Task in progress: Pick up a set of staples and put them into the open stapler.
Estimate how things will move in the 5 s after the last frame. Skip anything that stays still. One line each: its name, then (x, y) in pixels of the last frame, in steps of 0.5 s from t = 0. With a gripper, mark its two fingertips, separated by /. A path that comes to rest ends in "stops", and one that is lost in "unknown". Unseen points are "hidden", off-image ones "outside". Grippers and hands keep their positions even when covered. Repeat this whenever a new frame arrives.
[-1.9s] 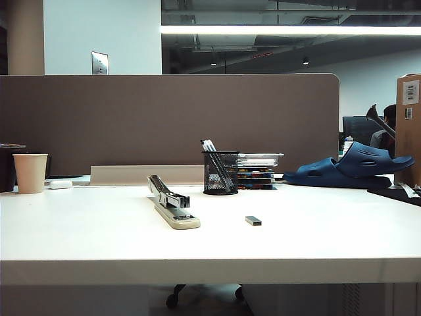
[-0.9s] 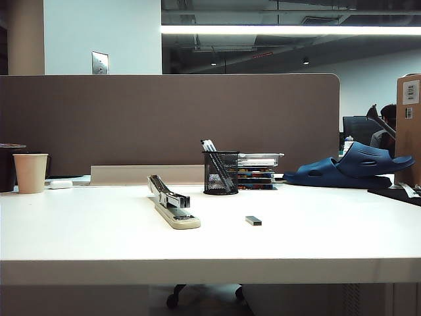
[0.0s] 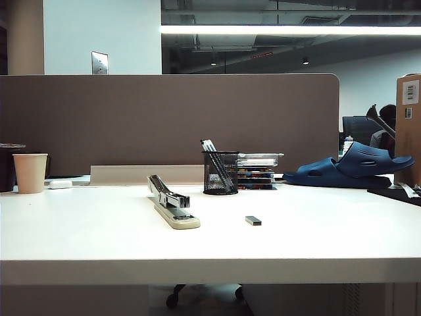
silver strip of staples: (253, 221) (253, 221) (253, 221) (253, 221) (253, 221) (253, 221) (253, 221) (249, 222) (245, 222) (214, 201) (180, 176)
robot's right gripper: outside (353, 78)/(383, 89) (285, 134)/(326, 145) (249, 184)/(290, 188) (236, 210)/(277, 212) (232, 219)/(262, 218) (232, 221)/(261, 222) (236, 223)/(252, 224) (240, 223)/(246, 224) (211, 189)/(217, 190) (174, 174)/(179, 176)

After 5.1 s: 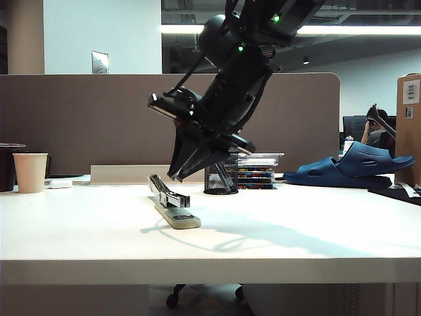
silver strip of staples: (176, 178) (177, 193) (180, 193) (182, 193) (184, 192) (186, 192) (188, 191) (188, 191) (184, 178) (185, 195) (192, 194)
robot's right gripper: (171, 176)/(177, 178) (173, 191)/(179, 193) (175, 191)/(181, 193) (177, 190)/(183, 191) (180, 191)/(184, 192) (180, 190)/(187, 192) (184, 189)/(187, 190) (184, 189)/(188, 190) (181, 175)/(184, 176) (183, 194)/(185, 195) (194, 193)/(196, 193)

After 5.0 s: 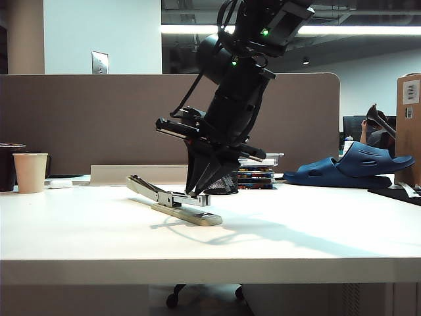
silver strip of staples: (192, 194) (194, 186) (204, 189) (204, 194) stops
robot's right gripper: (193, 193)/(195, 194) (188, 184)/(203, 187) (197, 185)/(211, 186) (198, 195)/(212, 196) (190, 171)/(203, 173) (225, 119)/(225, 119) (314, 9)/(314, 9) outside outside outside outside

